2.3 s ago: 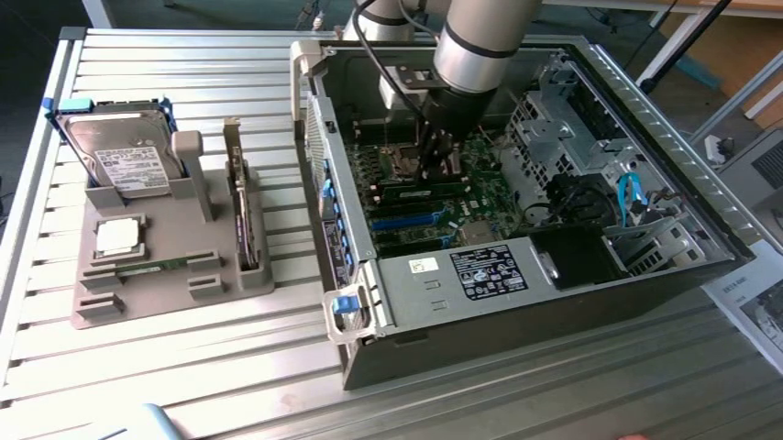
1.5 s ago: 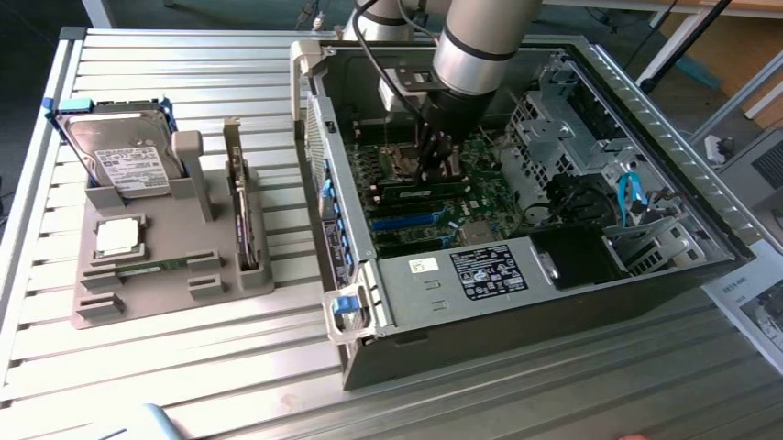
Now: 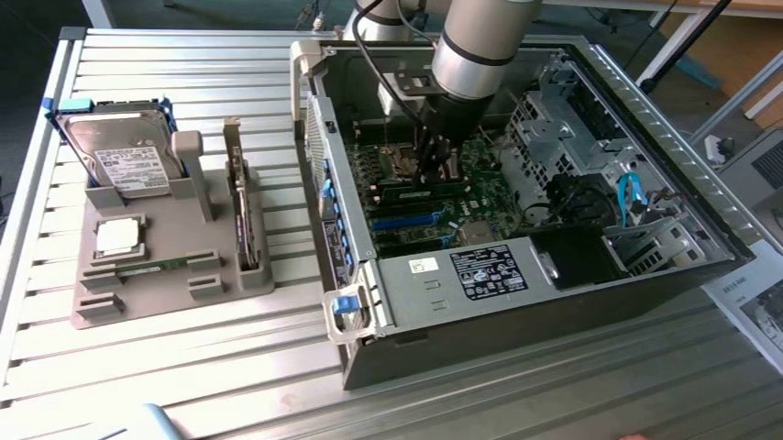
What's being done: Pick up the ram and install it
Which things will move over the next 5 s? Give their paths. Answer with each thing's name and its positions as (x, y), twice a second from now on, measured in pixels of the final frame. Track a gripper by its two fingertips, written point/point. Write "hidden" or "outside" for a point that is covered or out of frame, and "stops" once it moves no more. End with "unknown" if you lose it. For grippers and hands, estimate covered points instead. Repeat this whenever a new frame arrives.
black robot gripper: (417, 188)/(416, 185) (417, 189)/(416, 186) (417, 189)/(416, 186) (417, 189)/(416, 186) (417, 189)/(416, 185) (418, 188)/(416, 184) (418, 186)/(417, 183) (418, 185)/(417, 181) (412, 185)/(411, 181) (405, 186)/(404, 182) (397, 186)/(396, 182)

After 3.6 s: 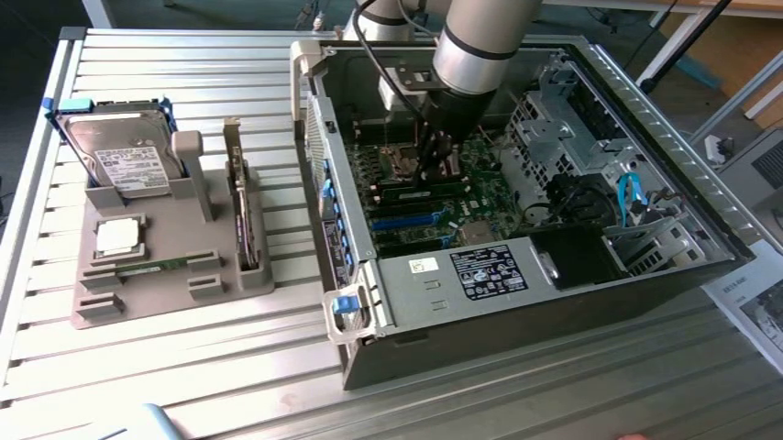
black robot gripper: (418, 185)/(417, 181) (411, 185)/(410, 181) (403, 186)/(402, 182) (396, 186)/(395, 183) (388, 187)/(387, 183) stops

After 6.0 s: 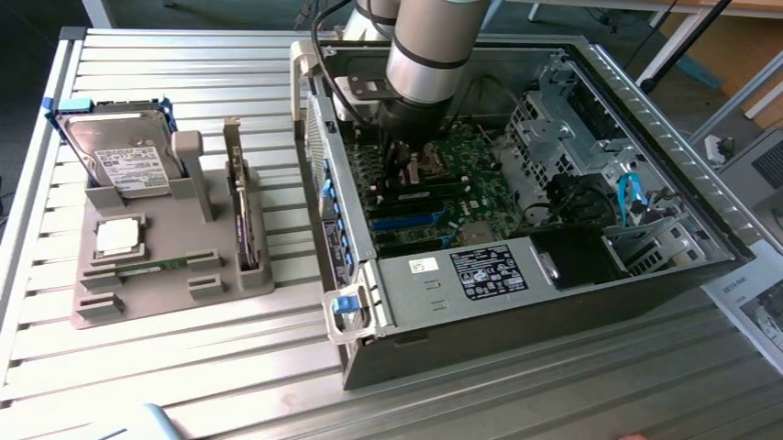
black robot gripper: (384, 192)/(383, 188) (385, 187)/(384, 183) (386, 182)/(384, 178) (386, 177)/(385, 173) (387, 172)/(385, 168) (387, 170)/(385, 166) (389, 170)/(387, 166) (399, 169)/(398, 165) (408, 169)/(407, 165) (420, 169)/(419, 165) (433, 169)/(432, 165)

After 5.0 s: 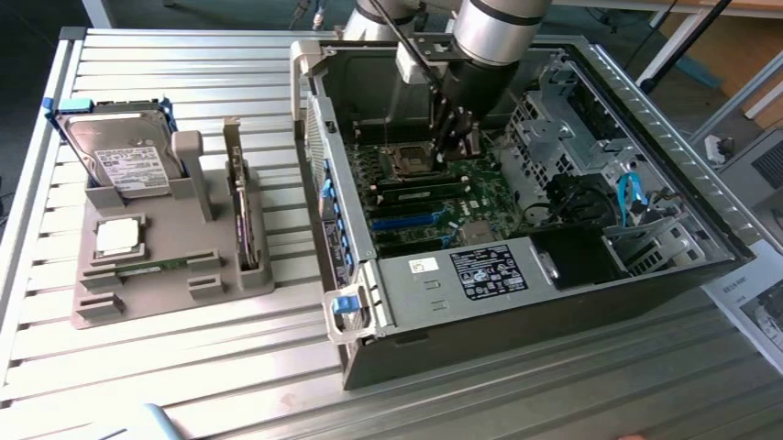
black robot gripper: (433, 169)/(432, 165) (445, 169)/(444, 165) (451, 169)/(450, 165) (453, 169)/(451, 165) (453, 168)/(452, 165) (454, 167)/(453, 164) (458, 158)/(457, 155) (461, 152)/(460, 149) (464, 147)/(463, 143) stops

